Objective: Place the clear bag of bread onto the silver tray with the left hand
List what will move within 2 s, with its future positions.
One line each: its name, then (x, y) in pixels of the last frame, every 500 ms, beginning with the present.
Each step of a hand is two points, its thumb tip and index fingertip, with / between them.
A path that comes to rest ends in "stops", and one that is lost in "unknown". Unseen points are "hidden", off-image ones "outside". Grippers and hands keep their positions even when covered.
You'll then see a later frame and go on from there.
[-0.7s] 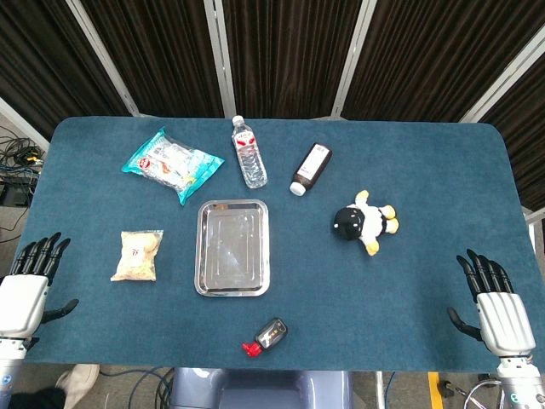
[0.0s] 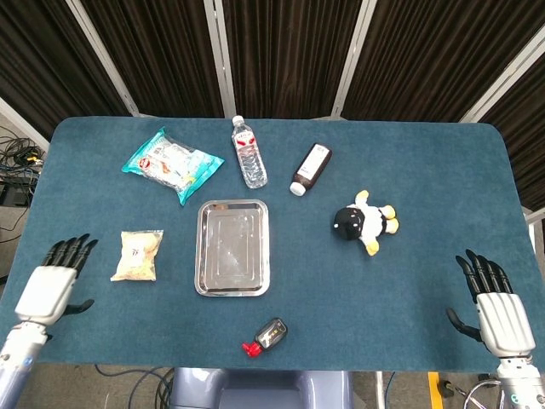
clear bag of bread: (138, 256) (138, 253) (140, 247) (168, 243) (215, 256)
left robot hand: (93, 301)/(97, 240) (121, 283)/(128, 236) (142, 265)/(142, 236) (171, 262)/(166, 232) (197, 267)/(200, 219)

